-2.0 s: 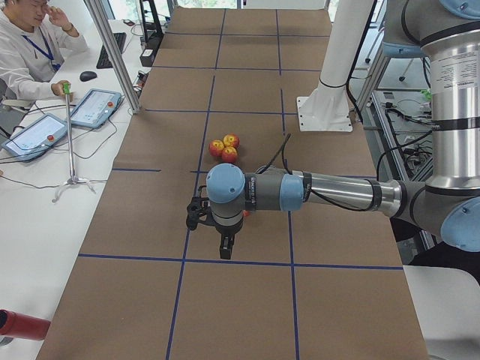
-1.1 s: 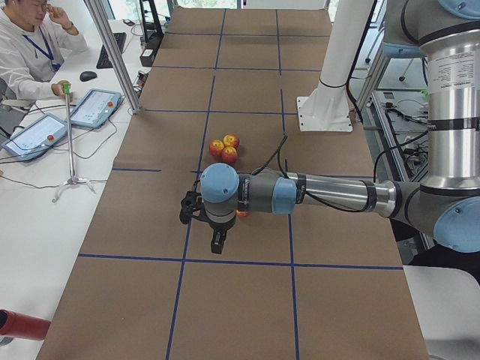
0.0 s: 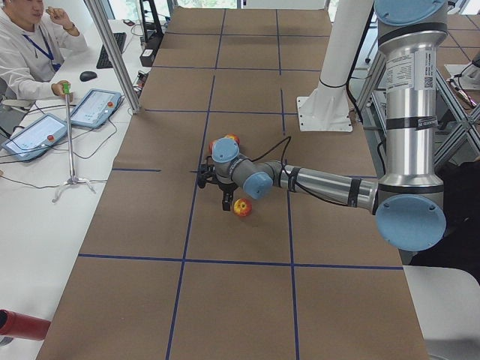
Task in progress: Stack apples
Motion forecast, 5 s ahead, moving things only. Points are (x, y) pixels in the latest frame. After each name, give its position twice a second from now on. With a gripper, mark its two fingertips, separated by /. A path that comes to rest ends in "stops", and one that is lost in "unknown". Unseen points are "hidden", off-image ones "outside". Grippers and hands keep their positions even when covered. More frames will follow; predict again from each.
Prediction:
red-yellow apple: (242, 208) (242, 208) (242, 208) (240, 197) (236, 172) (232, 155) (228, 140) stops
robot's left gripper: (229, 208)/(232, 188) (234, 211)/(237, 192) (242, 216)/(244, 197) (245, 216)/(247, 199) (240, 188)/(242, 174) (227, 147)/(227, 135) (229, 146)/(230, 135) (230, 148)/(230, 137) (229, 148)/(230, 136) (218, 136)/(219, 120) (200, 134)/(204, 116)

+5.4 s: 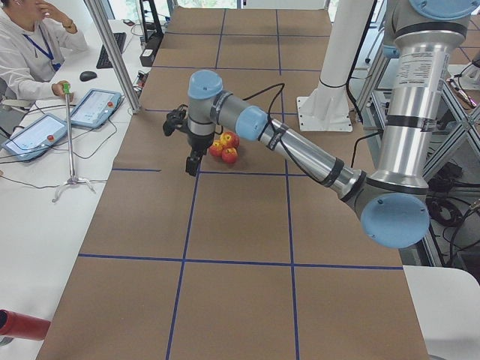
robot's left gripper: (193, 178)/(203, 158) (205, 245)/(218, 220) (225, 259)/(236, 232) (228, 263)/(238, 236) (222, 262)/(234, 237) (216, 261)/(230, 236) (210, 258)/(224, 233) stops

